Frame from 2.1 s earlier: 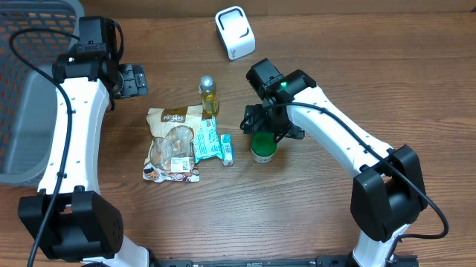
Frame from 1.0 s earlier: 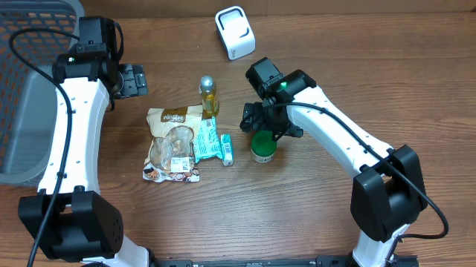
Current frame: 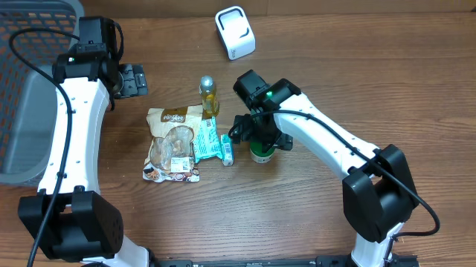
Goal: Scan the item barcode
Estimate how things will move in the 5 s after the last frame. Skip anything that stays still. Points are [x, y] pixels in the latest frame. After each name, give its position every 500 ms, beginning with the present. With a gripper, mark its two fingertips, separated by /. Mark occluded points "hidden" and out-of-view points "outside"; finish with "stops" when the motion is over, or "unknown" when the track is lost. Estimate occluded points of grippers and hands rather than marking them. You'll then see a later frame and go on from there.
robot's right gripper: [241, 142]/[276, 146] [242, 148]/[277, 151] [244, 151]/[279, 154] [253, 149]/[278, 152] [257, 142]/[286, 147] [255, 141]/[284, 149] [258, 144]/[279, 147] [252, 143]/[283, 145] [249, 144]/[280, 149] [248, 142]/[276, 148] [249, 145]/[276, 152]

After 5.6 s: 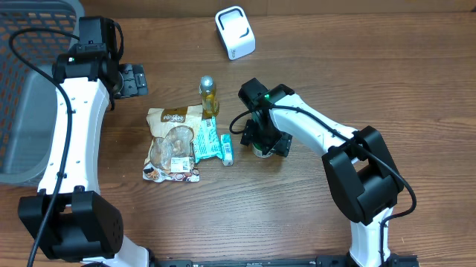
white jar with green lid: [264, 142] [264, 142] [264, 142] [263, 142] [269, 148] [261, 154] [255, 159] [252, 159] stops
robot's right gripper: [251, 146]/[278, 153] [252, 146]/[278, 152] [252, 145]/[276, 151] [253, 144]/[275, 150] [259, 149]/[280, 154] [249, 157]/[270, 167] [241, 160]/[261, 173] [237, 158]/[257, 173] stops

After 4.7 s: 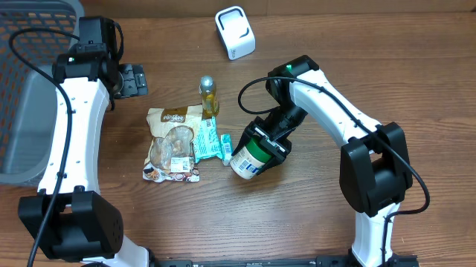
white jar with green lid: [251, 159] [251, 159] [251, 159] [251, 159] [251, 159] [250, 158] [264, 143] [268, 126] [264, 94] [254, 45] [244, 12]
robot's right gripper: [237, 158]/[256, 173] [237, 158]/[257, 173] [237, 158]/[257, 173] [237, 158]/[256, 173] [237, 158]/[256, 173] [236, 158]/[256, 172] [254, 144]/[274, 152] [256, 123]/[276, 128] [257, 94]/[279, 96] [241, 49]/[263, 48] [236, 15]/[258, 14]

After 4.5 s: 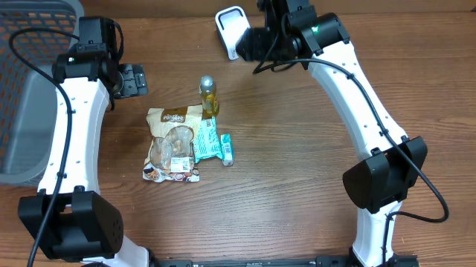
white jar with green lid: [254, 45] [244, 12] [238, 4] [234, 3] [233, 8] [233, 13] [235, 12] [265, 36] [314, 78] [354, 112] [355, 112]
robot's right gripper: [241, 49]/[263, 48] [236, 15]/[258, 14] [231, 9]/[251, 6] [228, 13]/[247, 9] [227, 15]/[246, 11] [227, 17]/[246, 13] [227, 18]/[245, 14] [267, 21]/[288, 20] [329, 88]/[349, 94] [338, 110]/[366, 122] [347, 95]/[378, 107]

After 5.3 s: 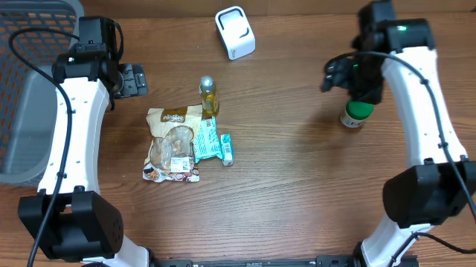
robot's right gripper: [322, 91]/[353, 99] [262, 116]/[296, 117] [239, 129]/[264, 127] [222, 143]/[242, 140] [210, 148]/[244, 141] [219, 144]/[240, 139] [219, 147]/[238, 143] [221, 150]/[237, 147] [220, 151]/[237, 147] [220, 150]/[237, 147] [223, 150]/[234, 148]

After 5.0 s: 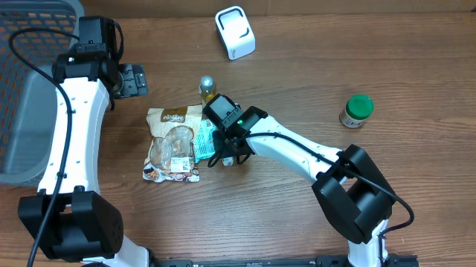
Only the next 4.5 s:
small teal and white box: [227, 150] [235, 147] [242, 144] [250, 142] [254, 140] [257, 138] stops
robot's right gripper: [223, 150]/[234, 148] [225, 150]/[231, 148] [229, 149]/[229, 149] [253, 140]/[253, 140] [258, 136]/[258, 136] [260, 135]/[261, 135] [259, 136]/[262, 135] [258, 138]/[262, 137] [249, 138]/[269, 135] [251, 121]/[270, 120]

